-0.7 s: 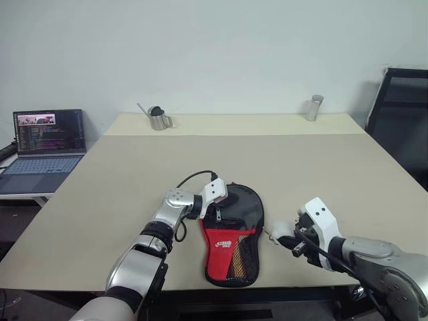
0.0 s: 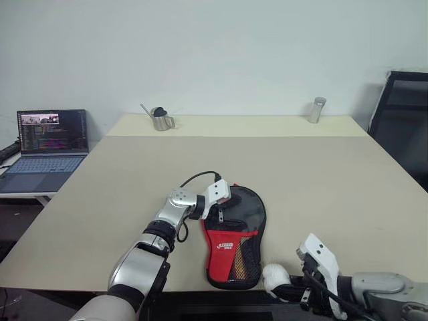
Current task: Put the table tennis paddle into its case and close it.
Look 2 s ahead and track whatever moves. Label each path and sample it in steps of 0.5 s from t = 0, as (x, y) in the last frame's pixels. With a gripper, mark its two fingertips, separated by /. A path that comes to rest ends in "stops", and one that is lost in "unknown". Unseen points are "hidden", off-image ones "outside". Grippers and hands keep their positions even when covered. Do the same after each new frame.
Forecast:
white ball-shaped zipper pull: (276, 278) (271, 296) (263, 314) (255, 306) (251, 304)
left gripper: (244, 222)/(245, 225) (247, 223)/(248, 225) (250, 224)/(251, 227) (248, 222)/(248, 224) (200, 194)/(214, 217)
right gripper: (273, 288)/(271, 291) (267, 307)/(265, 311) (276, 275)/(261, 306) (281, 190)/(264, 205) (284, 178)/(270, 192)

